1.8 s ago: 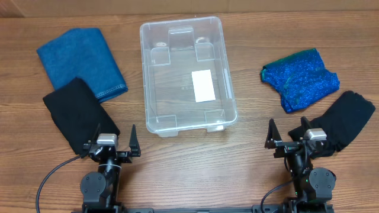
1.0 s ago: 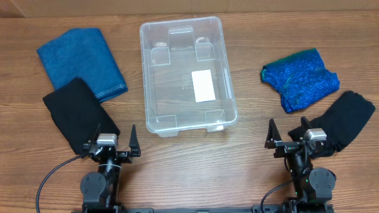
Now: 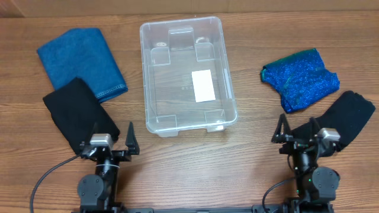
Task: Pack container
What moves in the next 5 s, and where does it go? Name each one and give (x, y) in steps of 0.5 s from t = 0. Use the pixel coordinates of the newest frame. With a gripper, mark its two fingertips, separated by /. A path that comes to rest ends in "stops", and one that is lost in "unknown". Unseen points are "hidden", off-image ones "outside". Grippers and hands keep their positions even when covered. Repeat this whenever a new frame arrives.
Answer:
blue-green sequin cloth: (300, 80) (300, 80) (300, 80) (300, 80) (300, 80) (296, 78) (283, 46) (207, 46) (180, 60) (184, 70) (185, 72)
robot's left gripper: (97, 123)/(130, 122) (88, 92)/(123, 89) (89, 75)/(124, 74) (91, 76)/(126, 75) (92, 77)/(126, 75) (92, 77)/(126, 76) (92, 77)/(126, 76) (92, 77)/(126, 76) (92, 81)/(126, 80) stops
robot's right gripper: (284, 114)/(312, 118) (291, 85)/(322, 97) (289, 69)/(318, 82) (307, 89)/(322, 111) (302, 84)/(313, 106) (302, 88)/(303, 91) (296, 45)/(298, 48) (206, 48)/(208, 46) (185, 61)/(186, 59) (188, 64)/(209, 49) (248, 38)/(263, 36)

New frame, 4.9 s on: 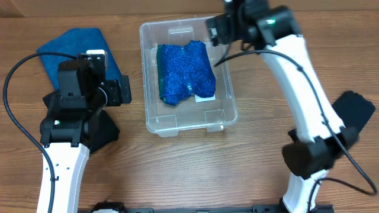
small black cloth: (316, 136) (316, 136) (316, 136) (316, 136) (316, 136) (316, 136) (314, 136) (305, 130) (285, 77) (207, 55) (173, 60)
robot's left gripper: (92, 81)/(126, 80) (92, 78)/(126, 77) (92, 78)/(126, 77) (91, 76)/(126, 74) (91, 73)/(125, 72) stops
robot's right gripper: (221, 30)/(251, 22) (247, 92)/(260, 93) (231, 97)/(246, 98) (342, 72)/(366, 98) (342, 113)/(360, 143) (319, 135)/(333, 162) (317, 126)/(330, 150) (308, 133)/(309, 136) (292, 71)/(294, 72) (199, 56)/(201, 55) (172, 53)/(174, 52)

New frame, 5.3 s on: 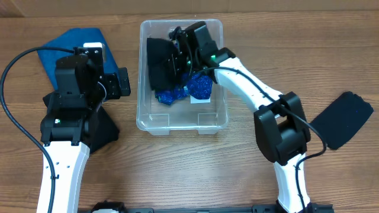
oblong black cloth: (342, 120) (342, 120) (342, 120) (342, 120) (342, 120) (341, 119) (335, 113) (317, 104) (228, 69) (186, 65) (195, 71)
robot's right gripper: (163, 64)/(165, 64) (163, 65)/(183, 62) (205, 23)/(235, 22) (375, 55)/outside (352, 121)/(367, 148) (342, 120)/(357, 143) (326, 116)/(336, 127) (324, 113)/(324, 114) (237, 33)/(238, 32) (183, 64)/(183, 63) (192, 68)/(193, 68)

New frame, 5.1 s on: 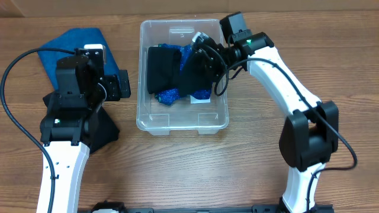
clear plastic bin: (182, 76) (192, 75) (203, 73) (210, 72) (210, 72) (205, 73) stops
blue-green sequin cloth: (184, 72) (191, 72) (198, 71) (203, 70) (203, 70) (200, 70) stops
small black cloth: (163, 69) (171, 70) (179, 70) (185, 70) (184, 70) (182, 68) stops
oblong black cloth: (197, 72) (205, 70) (210, 65) (216, 62) (220, 64) (217, 67) stops
robot's left gripper: (91, 74)/(125, 72) (91, 74)/(125, 73) (91, 74)/(125, 73) (91, 74)/(125, 73) (91, 74)/(125, 73) (91, 74)/(125, 73) (77, 103)/(110, 94) (47, 146)/(69, 119) (64, 142)/(84, 126) (77, 126)/(91, 117) (82, 122)/(86, 119)
robot's right gripper: (198, 71)/(199, 71) (194, 55)/(195, 55) (202, 73)/(219, 59) (208, 36)/(234, 20) (279, 67)/(280, 67) (250, 96)/(251, 96) (291, 60)/(321, 70) (346, 65)/(373, 88) stops

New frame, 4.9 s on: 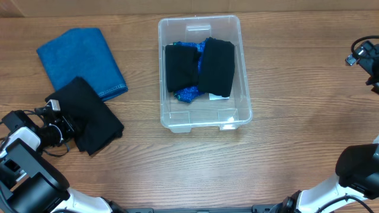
large folded black cloth: (85, 115) (90, 89) (159, 71) (190, 80) (200, 89) (201, 100) stops
robot's left gripper: (82, 124)/(87, 119) (94, 90)/(97, 89) (171, 78)/(176, 80) (192, 80)/(196, 82) (198, 74)/(200, 79) (198, 104)/(199, 108) (201, 87)/(205, 106) (203, 87)/(204, 88) (198, 88)/(206, 95) (111, 47)/(145, 48) (46, 91)/(67, 74)

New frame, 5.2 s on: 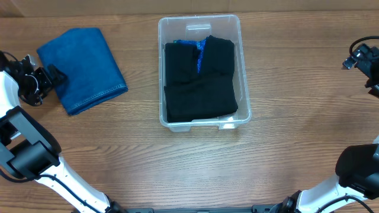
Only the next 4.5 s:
folded blue denim: (82, 70) (89, 68) (96, 67) (126, 39) (206, 49) (214, 58) (206, 64) (200, 69) stops
robot's left gripper: (48, 92)/(67, 76) (56, 84)/(71, 70) (79, 71)/(80, 71) (107, 25)/(109, 24) (216, 39)/(218, 39) (195, 58)/(196, 58) (179, 64)/(187, 65) (175, 28)/(175, 28) (176, 62)/(177, 62) (131, 17)/(144, 18)
robot's right gripper: (344, 69)/(372, 92) (344, 69)/(372, 92) (343, 72)/(371, 95) (342, 72)/(370, 95) (342, 73)/(370, 96) (341, 72)/(369, 95) (341, 73)/(369, 96) (341, 72)/(369, 95) (341, 73)/(369, 96) (329, 63)/(358, 82)

